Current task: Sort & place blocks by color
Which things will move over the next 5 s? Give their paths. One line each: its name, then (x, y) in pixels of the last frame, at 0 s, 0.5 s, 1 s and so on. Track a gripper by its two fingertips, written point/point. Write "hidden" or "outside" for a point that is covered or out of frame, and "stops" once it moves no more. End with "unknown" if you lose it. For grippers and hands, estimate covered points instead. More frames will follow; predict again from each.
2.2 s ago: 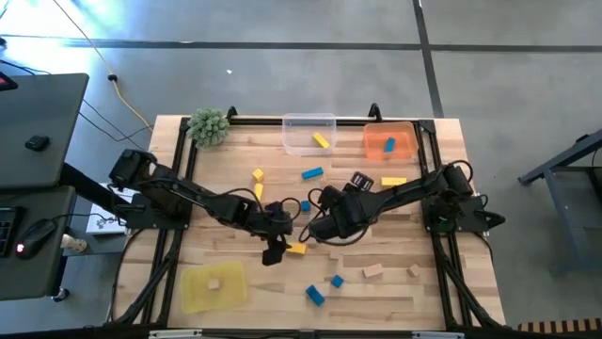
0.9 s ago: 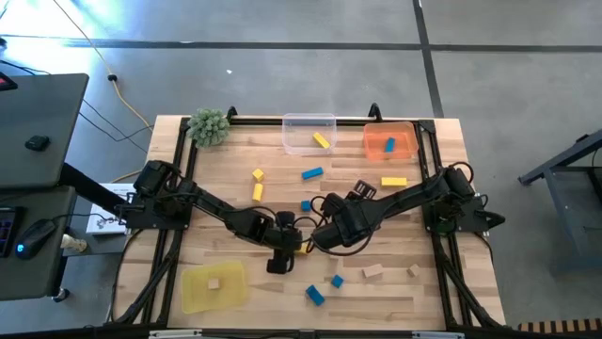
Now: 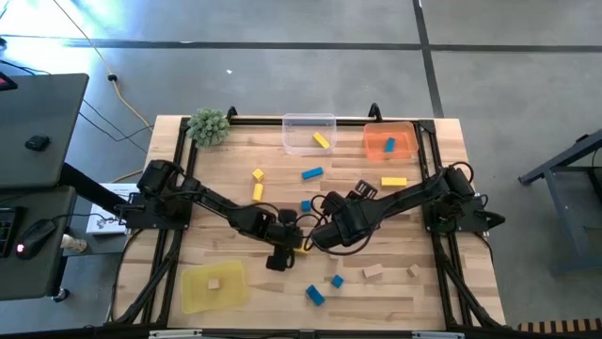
long yellow block: (297, 248) (298, 248) (299, 248) (304, 227) (311, 197) (319, 168) (318, 140) (319, 124) (321, 116) (321, 113) (324, 108)
robot's left gripper: (296, 239)/(294, 251) (297, 242)/(295, 252) (296, 245)/(295, 250) (302, 224)/(301, 230) (306, 195)/(306, 201) (314, 164)/(316, 170) (311, 136)/(313, 142) (314, 121)/(317, 127) (318, 112)/(320, 118) stops
robot's right gripper: (344, 206)/(350, 198) (344, 206)/(350, 199) (343, 203)/(350, 196) (343, 181)/(350, 174) (342, 153)/(348, 145) (335, 142)/(338, 135) (330, 126)/(334, 116) (323, 124)/(327, 114) (322, 117)/(327, 109) (322, 114)/(323, 113) (327, 109)/(328, 108)

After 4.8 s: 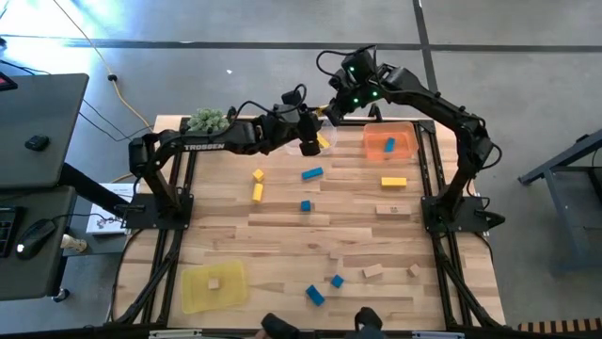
long yellow block: (321, 111) (329, 103) hidden hidden hidden (314, 146) (314, 148) hidden hidden hidden (314, 148)
robot's left gripper: (319, 108)/(322, 118) (304, 105)/(309, 115) (285, 107)/(290, 116) (279, 122)/(284, 131) (284, 134)/(288, 143) (284, 134)/(287, 143) (279, 135)/(283, 144) (271, 132)/(274, 142) (253, 146)/(258, 154) (248, 151)/(254, 158) (247, 151)/(253, 159)
robot's right gripper: (323, 112)/(325, 111) (329, 107)/(330, 105) (319, 115)/(321, 114) (312, 132)/(313, 131) (309, 142)/(310, 141) (307, 143)/(311, 140) (308, 149)/(312, 146) (303, 175)/(307, 171) (301, 197)/(302, 186) (302, 208)/(301, 196) (306, 209)/(306, 197)

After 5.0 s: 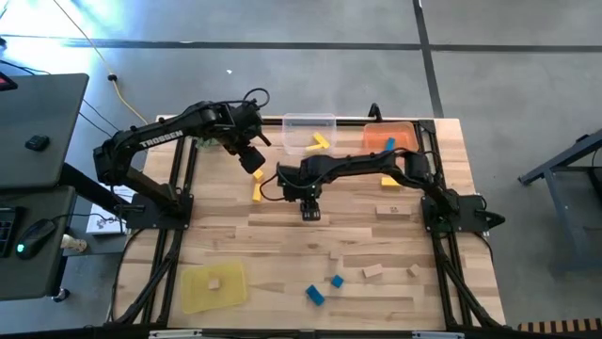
robot's left gripper: (247, 151)/(253, 159) (246, 150)/(252, 158) (247, 150)/(252, 158) (245, 145)/(250, 153) (251, 136)/(256, 145) (260, 130)/(264, 139) (264, 127)/(269, 135) stops
robot's right gripper: (306, 209)/(306, 197) (307, 211)/(306, 201) (310, 210)/(309, 205) (312, 193)/(312, 188) (319, 155)/(321, 150) (346, 123)/(350, 118) (371, 132)/(374, 128) (379, 132)/(383, 129) (377, 140)/(382, 137) (377, 143)/(382, 139) (374, 139)/(381, 132)

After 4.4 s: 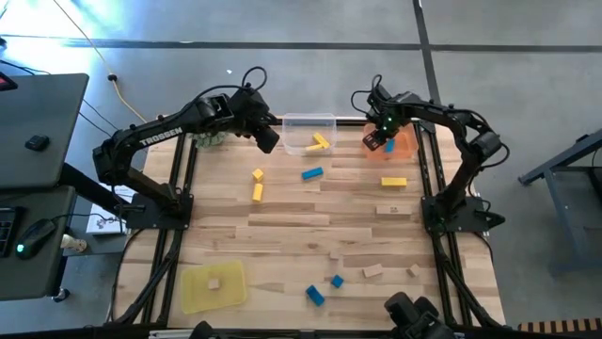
robot's left gripper: (264, 127)/(271, 133) (264, 127)/(271, 132) (255, 126)/(265, 132) (256, 146)/(266, 152) (254, 162)/(263, 169) (251, 169)/(260, 176) (254, 169)/(263, 176) (253, 171)/(262, 178) (253, 174)/(260, 180) (257, 172)/(261, 175) (282, 140)/(286, 143)
robot's right gripper: (377, 142)/(381, 139) (375, 141)/(382, 134) (369, 123)/(377, 115) (365, 114)/(374, 108) (359, 119)/(368, 113) (355, 122)/(364, 116) (355, 122)/(364, 116) (355, 122)/(364, 116) (356, 123)/(365, 116) (355, 123)/(364, 117) (353, 130)/(361, 123)

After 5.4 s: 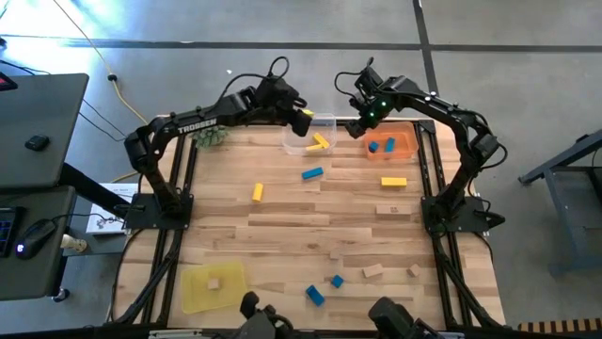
yellow cube: (308, 114) hidden hidden hidden hidden hidden (301, 139) stops
robot's left gripper: (304, 116)/(309, 118) (302, 123)/(307, 125) (299, 133)/(303, 136) (298, 133)/(303, 138) (298, 134)/(304, 140) (299, 142)/(305, 149) (279, 161)/(285, 170) (266, 170)/(273, 179) (266, 177)/(273, 186) (266, 172)/(272, 180) (266, 173)/(273, 181)
robot's right gripper: (351, 135)/(358, 130) (342, 153)/(350, 148) (339, 185)/(346, 178) (344, 219)/(351, 209) (365, 248)/(368, 235) (382, 269)/(380, 255) (378, 275)/(374, 261) (382, 275)/(378, 262) (379, 271)/(377, 265) (376, 270)/(375, 264) (370, 268)/(369, 262)

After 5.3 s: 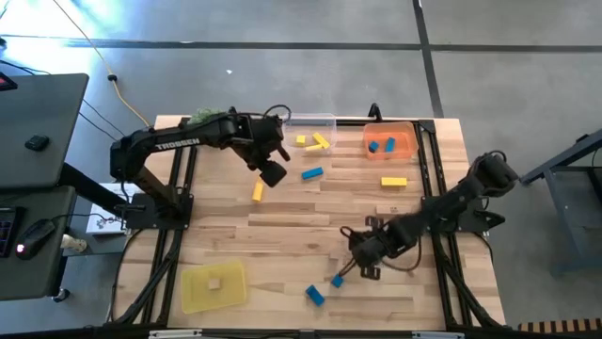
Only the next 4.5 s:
robot's left gripper: (268, 170)/(275, 177) (278, 160)/(285, 165) (289, 153)/(296, 156) (299, 152)/(306, 153) (305, 165)/(312, 166) (310, 167)/(317, 168) (315, 168)/(317, 169) (313, 170)/(314, 171) (280, 183)/(281, 185) (252, 196)/(254, 198)
robot's right gripper: (359, 254)/(360, 248) (340, 227)/(342, 222) (323, 181)/(325, 175) (324, 168)/(328, 162) (321, 173)/(324, 168) (319, 175)/(322, 169) (319, 174)/(322, 168) (318, 177)/(322, 169) (320, 193)/(325, 182) (326, 205)/(330, 195)

